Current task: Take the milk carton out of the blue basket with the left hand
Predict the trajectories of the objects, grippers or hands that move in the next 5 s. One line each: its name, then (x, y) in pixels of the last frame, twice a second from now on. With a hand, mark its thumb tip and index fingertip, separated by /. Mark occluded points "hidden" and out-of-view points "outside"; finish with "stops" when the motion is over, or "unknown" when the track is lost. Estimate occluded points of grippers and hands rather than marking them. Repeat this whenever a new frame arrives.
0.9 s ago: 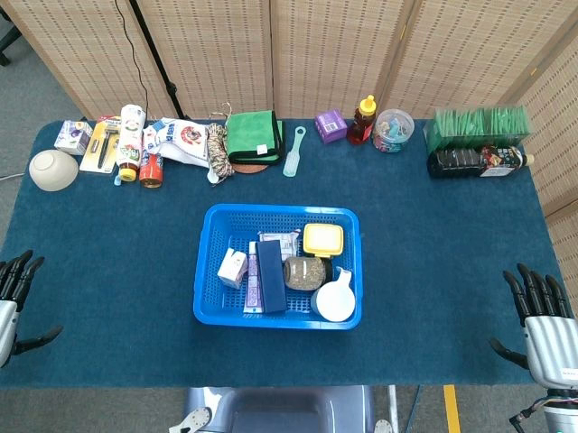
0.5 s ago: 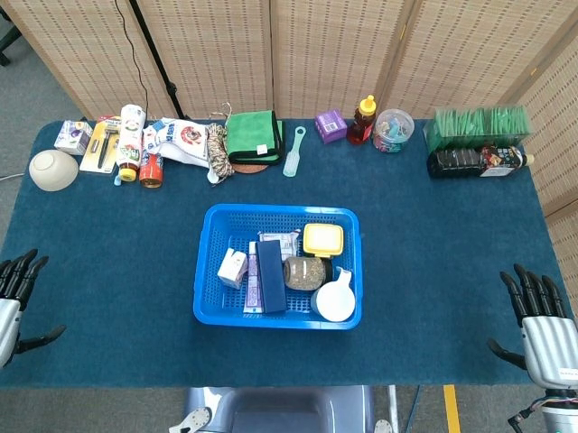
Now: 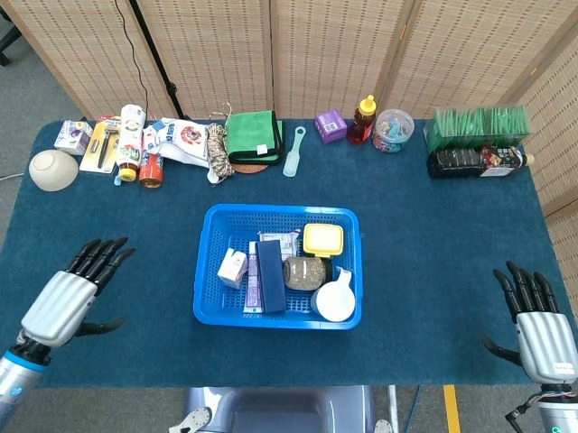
small white milk carton: (233, 268) (233, 268) (233, 268) (233, 268) (231, 269) (228, 264) (225, 251) (191, 228) (166, 224) (177, 233) (181, 237)
left robot hand: (124, 319)/(135, 250) (195, 303)/(223, 238) (227, 291)/(255, 231) (226, 290)/(252, 229) (222, 289)/(244, 242) (219, 282)/(240, 244) (218, 268)/(232, 230) (186, 245)/(192, 206) (164, 238)/(167, 202) (174, 249)/(179, 212) (176, 255)/(185, 215)
right robot hand: (483, 339)/(494, 270) (482, 338)/(493, 268) (481, 337)/(493, 266) (480, 334)/(491, 263) (480, 332)/(491, 262) (480, 332)/(492, 262) (480, 333)/(491, 264) (478, 336)/(487, 265) (474, 337)/(480, 266) stops

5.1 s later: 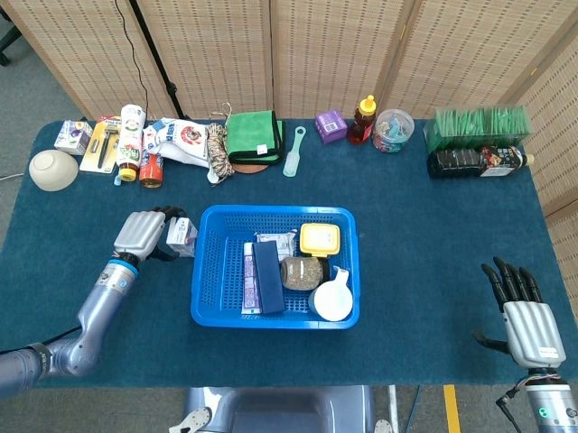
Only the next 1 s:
left robot hand: (176, 256)/(186, 216) (163, 262)/(167, 198) (94, 290)/(82, 223)

